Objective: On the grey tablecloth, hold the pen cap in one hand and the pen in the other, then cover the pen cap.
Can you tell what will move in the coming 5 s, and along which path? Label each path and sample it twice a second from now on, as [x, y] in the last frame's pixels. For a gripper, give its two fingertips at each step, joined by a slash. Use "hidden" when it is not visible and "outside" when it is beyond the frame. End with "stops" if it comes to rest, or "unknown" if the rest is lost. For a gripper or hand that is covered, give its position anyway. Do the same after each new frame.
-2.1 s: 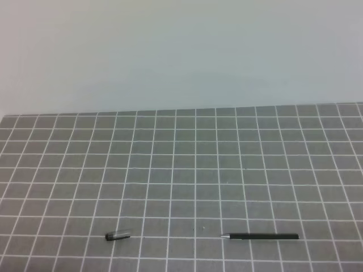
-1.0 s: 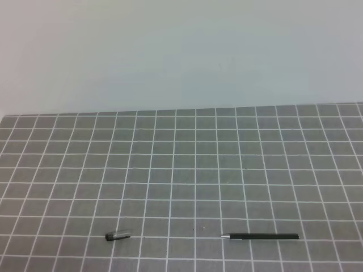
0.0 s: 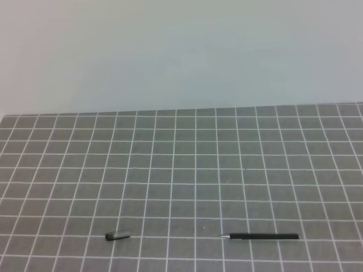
black pen: [260, 236] [260, 236] [260, 236] [260, 236] [260, 236] [260, 236] [260, 236] [267, 232] [251, 201] [246, 198] [246, 190]
right gripper: outside outside outside outside [312, 231]/[293, 225] [304, 243]/[293, 232] [300, 248]/[294, 232] [316, 244]/[304, 231] [296, 215]/[289, 205] [290, 212]/[284, 204] [285, 208]/[283, 200]

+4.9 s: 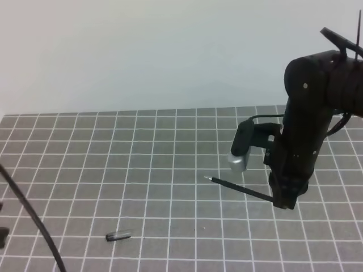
black pen: [246, 190] [252, 189] [254, 188] [254, 187] [255, 186] [255, 185] [254, 182] [245, 156] [216, 196] [204, 240] [192, 266]
translucent pen cap with black end: [118, 235] [118, 235] [118, 235] [118, 235] [117, 234] [112, 231] [108, 228] hidden hidden [122, 228] [123, 228]
left gripper: outside [68, 208]/[82, 196] [80, 221]/[93, 206] [93, 236]/[106, 219] [102, 248]/[114, 228] [97, 250]/[108, 228] [91, 248]/[100, 226] [62, 201]/[67, 195] [30, 136]/[45, 137] [93, 193]/[98, 202] [115, 212]/[116, 223]
right gripper: [285, 208]/[283, 199] [286, 210]/[285, 201] [287, 209]/[285, 200] [287, 209]/[286, 199] [288, 208]/[286, 198] [288, 208]/[286, 198] [288, 206]/[286, 196] [285, 190]/[279, 178] [268, 236]/[259, 219] [258, 263]/[252, 259] outside

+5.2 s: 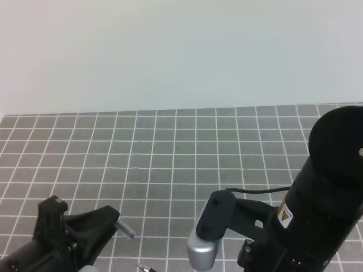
black pen: [189, 271] [193, 271] [188, 271] [183, 271] [180, 271] [176, 271] [172, 271] [162, 269] [163, 269] [173, 258] [182, 247]
translucent pen cap with black end: [123, 227] [124, 227] [125, 230] [127, 233] [127, 237] [128, 242] [127, 245] [121, 243] [124, 244] [135, 234] [146, 224]
left gripper: [115, 211]/[116, 222] [116, 211]/[116, 222] [118, 214]/[118, 226] [120, 218]/[120, 230] [121, 221]/[120, 233] [122, 226]/[121, 238] [120, 228]/[120, 241] [113, 227]/[113, 239] [116, 230]/[116, 244] [123, 226]/[124, 250] [129, 222]/[133, 255]
right gripper: outside outside outside outside outside outside outside [208, 271]/[205, 271] [208, 271]/[205, 271] [212, 271]/[212, 267] [217, 271]/[218, 262]

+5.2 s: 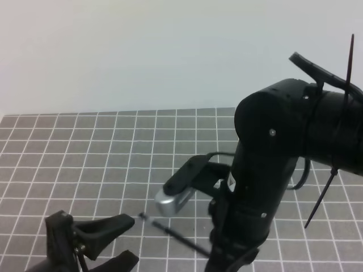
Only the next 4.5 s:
black pen: [186, 242] [222, 201] [249, 173] [240, 188] [237, 191] stops
translucent pen cap with black end: [150, 220] [201, 179] [240, 151] [231, 166] [227, 169] stops
right gripper: [218, 271]/[220, 261] [245, 236]/[232, 221] [264, 212]/[239, 193] [253, 209]/[232, 189] [268, 153]/[252, 135] [296, 130]/[290, 108] outside outside outside outside

